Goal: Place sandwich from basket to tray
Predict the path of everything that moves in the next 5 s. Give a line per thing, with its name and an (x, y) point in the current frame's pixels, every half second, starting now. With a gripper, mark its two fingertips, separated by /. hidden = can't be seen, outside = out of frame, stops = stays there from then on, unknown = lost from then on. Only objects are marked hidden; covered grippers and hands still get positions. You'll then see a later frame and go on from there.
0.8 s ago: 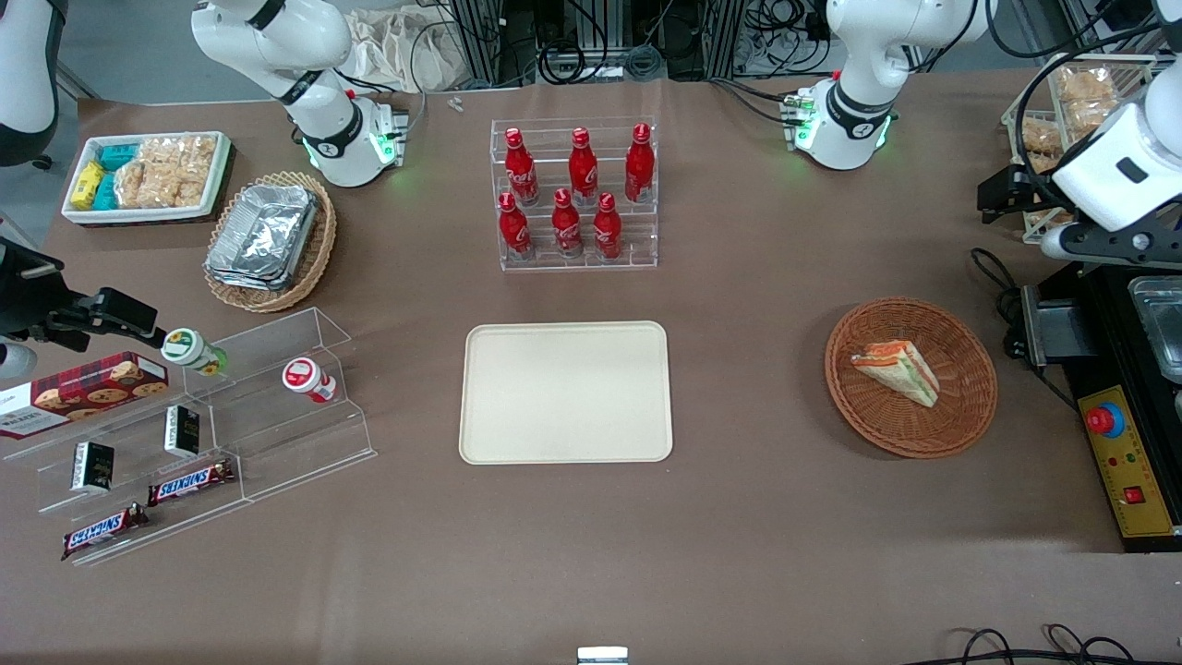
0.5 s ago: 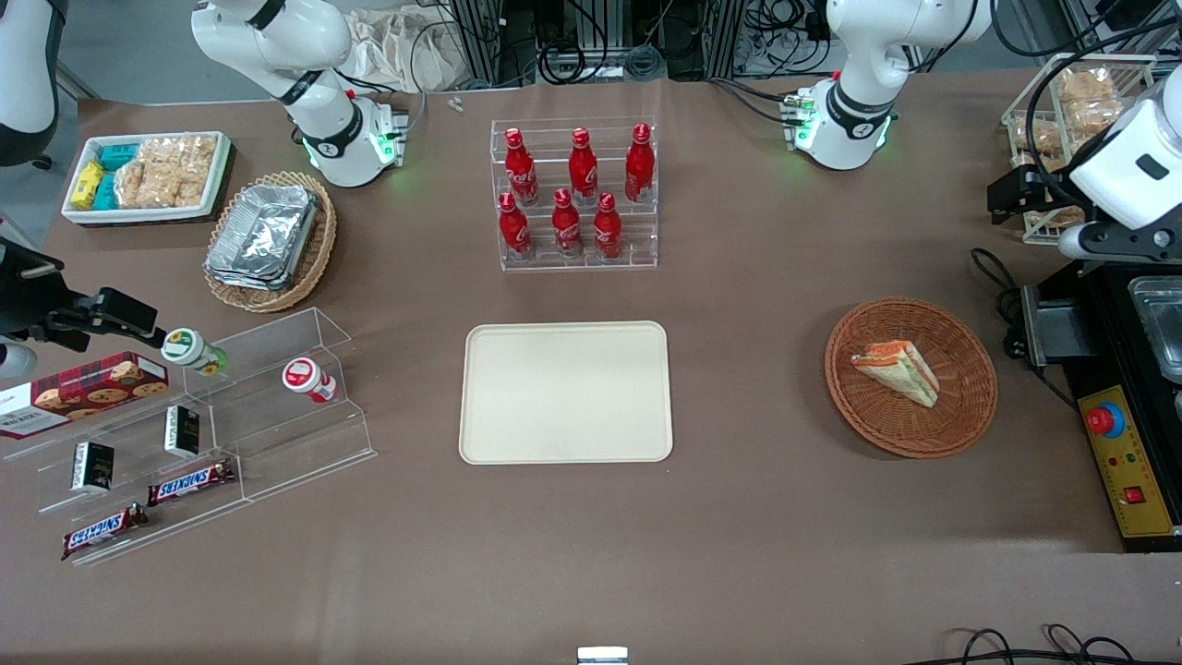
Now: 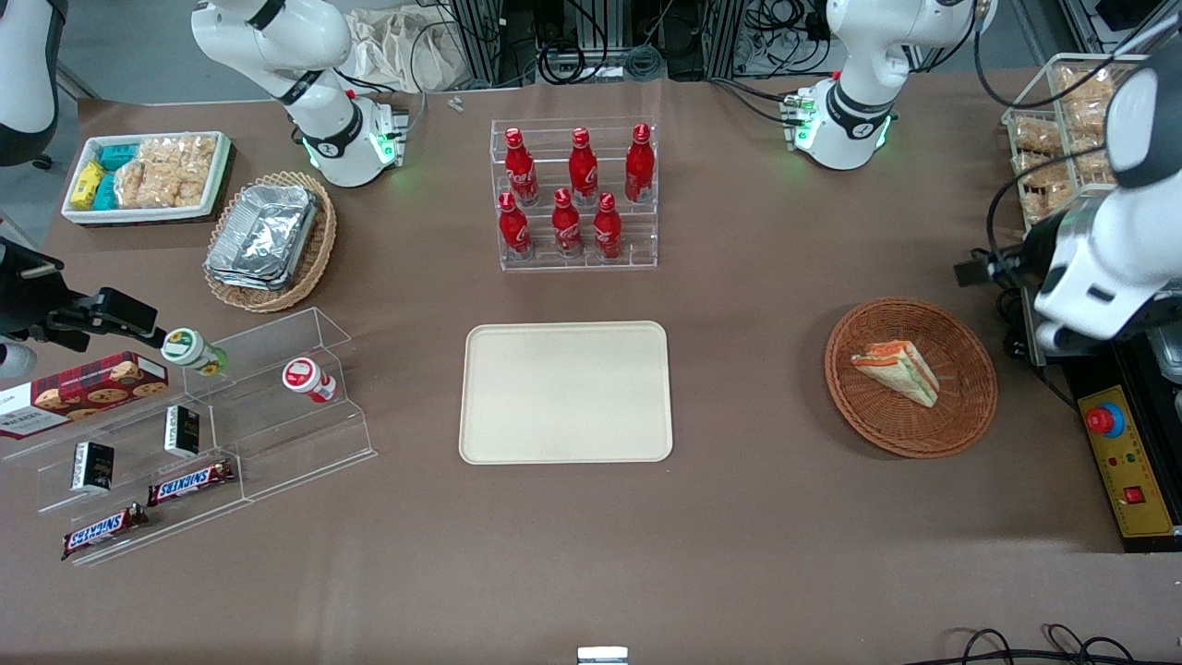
wrapped triangular sandwich: (898, 371) (898, 371) (898, 371) (897, 364) (895, 332) (803, 332) (683, 360) (645, 375) stops
gripper: (964, 275)/(1035, 253) (935, 347)/(981, 312) (897, 377)/(929, 338) (891, 376)/(909, 350) (925, 332)/(934, 322) (785, 304)/(794, 301) (653, 330)/(661, 330) (636, 361)/(649, 361) (637, 356)/(690, 355) (774, 320)/(844, 314) (924, 291)/(999, 291)

